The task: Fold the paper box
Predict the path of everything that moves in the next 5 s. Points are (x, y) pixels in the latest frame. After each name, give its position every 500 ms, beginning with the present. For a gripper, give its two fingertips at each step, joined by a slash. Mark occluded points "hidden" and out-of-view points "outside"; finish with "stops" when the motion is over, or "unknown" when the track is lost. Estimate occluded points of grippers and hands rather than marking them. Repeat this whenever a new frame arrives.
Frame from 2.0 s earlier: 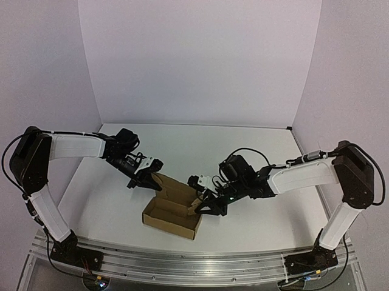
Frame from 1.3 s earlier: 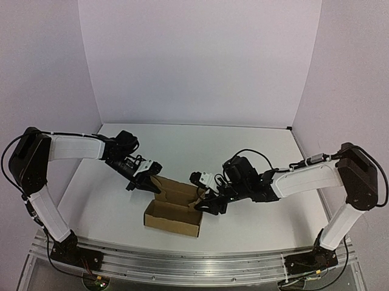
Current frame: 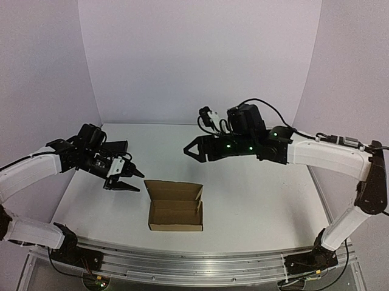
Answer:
brown cardboard box: (175, 206) (175, 210) (175, 215) (174, 217) (174, 218) (175, 218) (175, 218) (175, 215) (170, 207) (170, 202) (169, 197)
robot's left gripper: (143, 177)/(139, 190) (137, 219)/(130, 232) (138, 219)/(131, 232) (142, 215)/(133, 235) (151, 215)/(137, 235) (153, 217)/(140, 232) (154, 219)/(142, 230) (156, 212)/(141, 228) (160, 196)/(146, 218) (168, 195)/(164, 213) (164, 199)/(161, 212)
robot's right gripper: (185, 151)/(198, 149) (169, 184)/(178, 179) (176, 208)/(183, 201) (177, 218)/(184, 212) (170, 221)/(182, 211) (190, 200)/(210, 198) (188, 213)/(207, 216) (192, 214)/(203, 218) (183, 199)/(193, 202) (181, 191)/(192, 194) (182, 191)/(192, 193)

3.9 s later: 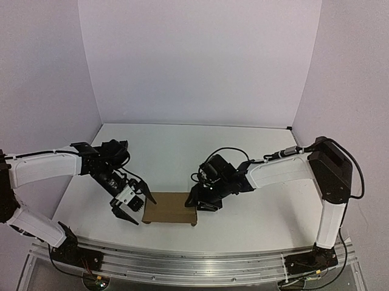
brown cardboard box: (170, 208) (170, 203) (169, 198) (169, 193) stops
robot's left gripper: (155, 203)/(139, 223) (167, 202)/(161, 221) (164, 202)/(160, 218) (162, 200)/(162, 202) stops
robot's right gripper: (187, 205)/(198, 208) (181, 191)/(192, 194) (182, 191)/(192, 193) (185, 191)/(197, 193) (199, 220)/(207, 215) (184, 207)/(192, 203) (190, 206)/(194, 205) (192, 207)/(194, 207) (190, 216)/(204, 210) (183, 214)/(191, 196) (183, 205)/(186, 197)

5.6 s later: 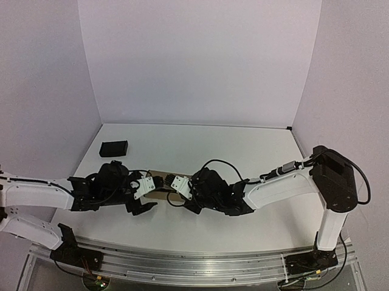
robot's left gripper: (148, 182)/(155, 203) (123, 181)/(137, 186) (130, 189)/(139, 191) (131, 189)/(137, 191) (135, 191)/(141, 193) (131, 187)/(137, 188) (136, 174)/(142, 183) (136, 168)/(137, 182) (137, 157)/(136, 173) (146, 174)/(141, 190) (149, 193)/(140, 208)
robot's right gripper: (181, 194)/(182, 191) (178, 194)/(180, 191) (177, 193)/(179, 190) (177, 193)/(178, 190) (177, 193)/(178, 190) (176, 193)/(178, 191) (176, 198)/(180, 191) (173, 191)/(183, 172) (182, 159)/(197, 157) (187, 182)/(202, 184) (186, 184)/(198, 186)

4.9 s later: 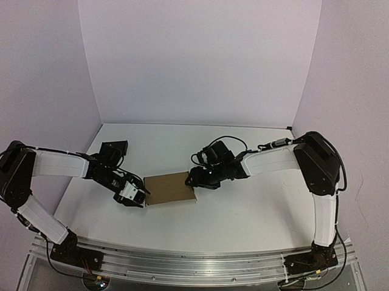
brown cardboard box: (169, 189) (167, 189) (169, 196) (172, 205) (180, 200) (180, 186) (176, 180) (174, 179) (171, 179) (165, 184) (159, 193)
robot's left gripper: (149, 193)/(142, 206) (151, 185)/(139, 203) (150, 193)/(144, 204) (149, 206)/(147, 209) (150, 207)/(149, 208) (159, 186)/(159, 186) (161, 189)/(161, 189) (162, 191)/(162, 191) (161, 195)/(162, 196) (159, 194)/(158, 201) (144, 171)/(139, 189)
robot's right gripper: (186, 184)/(198, 186) (184, 184)/(196, 186) (184, 190)/(193, 195) (190, 201)/(200, 208) (192, 200)/(203, 206) (200, 170)/(211, 176) (202, 153)/(215, 158) (176, 175)/(192, 182) (170, 178)/(183, 184) (171, 182)/(182, 185) (171, 186)/(181, 187)

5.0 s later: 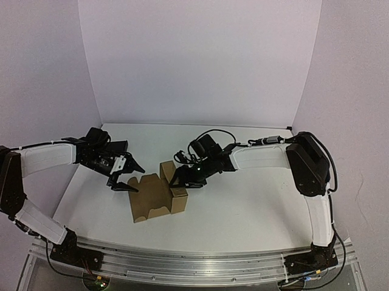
brown cardboard box: (159, 193) (160, 193) (159, 193) (160, 188) (162, 183) (164, 179) (166, 183) (177, 190) (187, 194) (188, 193) (190, 191)
robot's left gripper: (144, 171)/(138, 190) (144, 202)/(128, 222) (147, 213)/(138, 227) (140, 216)/(140, 216) (143, 192)/(143, 192) (150, 196)/(150, 196) (151, 197)/(151, 197) (151, 201)/(151, 201) (152, 201)/(152, 201) (153, 200)/(153, 200) (158, 195)/(158, 195)
robot's right gripper: (171, 187)/(181, 188) (171, 188)/(181, 188) (171, 188)/(181, 188) (171, 187)/(182, 187) (170, 184)/(183, 187) (166, 184)/(179, 188) (163, 193)/(180, 196) (169, 184)/(188, 187) (209, 178)/(223, 175) (241, 210)/(248, 192) (214, 189)/(220, 172)

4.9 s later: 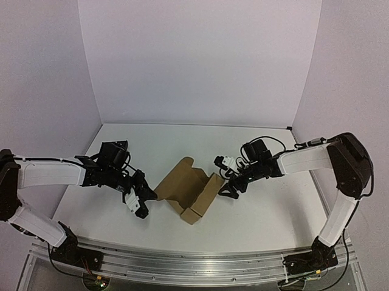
brown cardboard box: (189, 190) (197, 197) (192, 214) (191, 216) (194, 220) (202, 227) (204, 218) (202, 216) (190, 212) stops
robot's left gripper: (156, 197)/(156, 197) (164, 196)/(164, 196) (160, 213)/(160, 213) (157, 223)/(157, 223) (160, 232)/(160, 232) (169, 236)/(169, 236) (173, 232)/(173, 232) (176, 230)/(176, 230) (175, 230)/(175, 230) (176, 228)/(176, 228) (181, 230)/(181, 230)
robot's right gripper: (219, 193)/(226, 176) (202, 180)/(207, 164) (194, 198)/(200, 182) (190, 204)/(200, 184) (196, 194)/(216, 185) (197, 200)/(222, 200) (206, 173)/(233, 173) (215, 209)/(235, 216) (183, 199)/(201, 205) (181, 198)/(200, 203) (178, 195)/(197, 201)

